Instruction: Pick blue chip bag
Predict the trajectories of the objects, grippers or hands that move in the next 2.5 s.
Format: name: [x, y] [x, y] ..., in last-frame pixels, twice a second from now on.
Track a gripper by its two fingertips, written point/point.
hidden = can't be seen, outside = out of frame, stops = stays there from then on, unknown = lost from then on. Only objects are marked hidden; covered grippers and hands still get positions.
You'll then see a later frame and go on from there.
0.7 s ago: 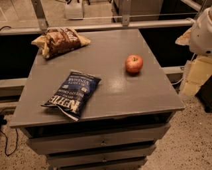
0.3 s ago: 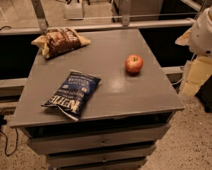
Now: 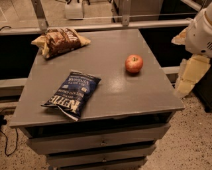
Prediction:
blue chip bag: [73, 95] [73, 95] [73, 95] [73, 95] [69, 96] [67, 96]
robot gripper: [178, 96]/[172, 41] [144, 97]/[141, 48] [116, 103]/[116, 58] [92, 111]/[96, 69] [77, 111]/[82, 77] [76, 101]/[79, 83]

